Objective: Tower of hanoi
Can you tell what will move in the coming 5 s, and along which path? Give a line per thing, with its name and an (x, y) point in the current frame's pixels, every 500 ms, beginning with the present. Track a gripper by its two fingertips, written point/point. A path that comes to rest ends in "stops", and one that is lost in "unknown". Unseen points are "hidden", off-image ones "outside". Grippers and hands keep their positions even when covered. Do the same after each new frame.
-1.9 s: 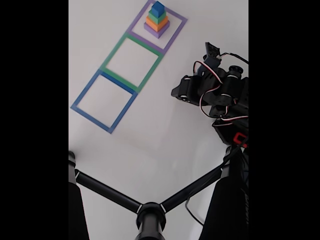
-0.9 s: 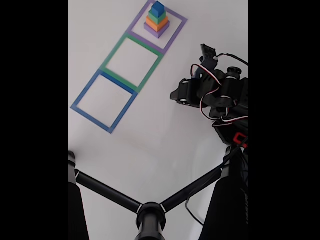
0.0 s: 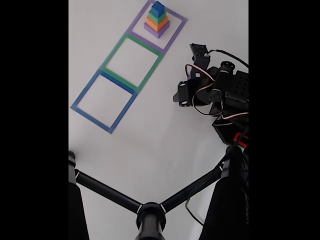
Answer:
black robot gripper: (174, 98)/(177, 100) (145, 62)/(149, 64) (140, 43)/(144, 43) (142, 29)/(146, 26) (144, 14)/(147, 9) (156, 13)/(163, 6) (171, 14)/(182, 7) (186, 16)/(202, 7) (169, 13)/(189, 2) (162, 12)/(182, 2) (152, 19)/(175, 5)

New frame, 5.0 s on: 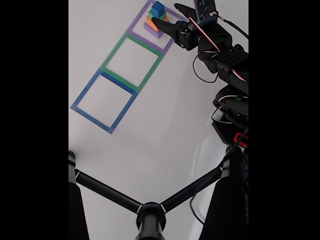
black robot gripper: (152, 19)/(175, 5) (150, 20)/(173, 6) (148, 17)/(171, 4) (147, 15)/(169, 2) (145, 13)/(166, 2) (145, 12)/(163, 2) (147, 12)/(162, 3) (150, 12)/(161, 4) (151, 9)/(161, 4) (153, 2)/(161, 0) (160, 14)/(170, 5)

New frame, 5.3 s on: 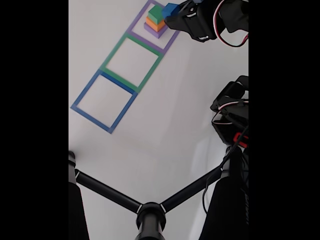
small blue cube: (170, 11) (154, 38) (146, 54) (142, 58) (138, 60) (135, 61) stops
black robot gripper: (165, 20)/(175, 7) (150, 44)/(160, 33) (142, 60)/(151, 50) (138, 64)/(147, 54) (134, 65)/(142, 56) (132, 66)/(139, 56) (127, 68)/(137, 54) (144, 55)/(151, 44) (169, 40)/(174, 33) (198, 32)/(204, 27) (190, 30)/(200, 23)

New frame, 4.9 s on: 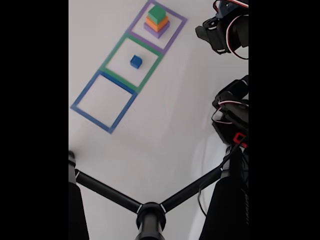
green block: (157, 14) (157, 14) (157, 14) (157, 14) (157, 14) (157, 14) (157, 14) (158, 14) (154, 11) (157, 11) (161, 29)
black robot gripper: (197, 29)/(203, 24) (166, 31)/(184, 20) (157, 30)/(179, 16) (148, 29)/(173, 11) (149, 28)/(174, 11) (144, 26)/(170, 8) (146, 21)/(166, 8) (149, 17)/(163, 8) (146, 14)/(161, 6) (149, 17)/(164, 5) (154, 38)/(168, 20)

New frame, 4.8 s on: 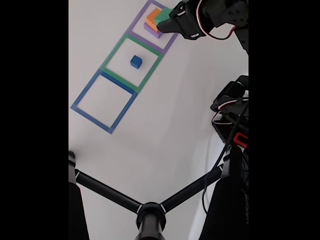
green block: (165, 17) (155, 46) (142, 71) (117, 92) (110, 98) stops
black robot gripper: (158, 26)/(172, 11) (149, 56)/(161, 34) (138, 81)/(145, 59) (114, 100)/(121, 83) (106, 106)/(110, 89) (109, 107)/(112, 91) (108, 103)/(112, 86) (107, 98)/(112, 80) (114, 89)/(120, 71) (155, 61)/(160, 50) (171, 49)/(179, 38)

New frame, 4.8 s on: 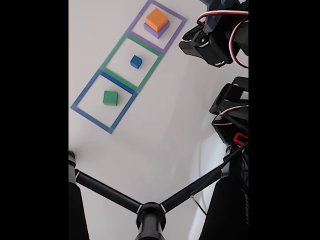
small blue cube: (136, 62) (136, 62) (136, 62) (136, 62) (136, 62) (136, 62) (136, 62) (136, 62) (138, 59) (130, 58) (130, 59)
black robot gripper: (180, 44)/(183, 37) (159, 55)/(171, 39) (142, 63)/(158, 43) (132, 69)/(148, 47) (129, 71)/(145, 49) (126, 74)/(141, 52) (126, 73)/(139, 53) (130, 68)/(140, 54) (133, 64)/(141, 55) (125, 63)/(134, 53) (126, 65)/(135, 53)

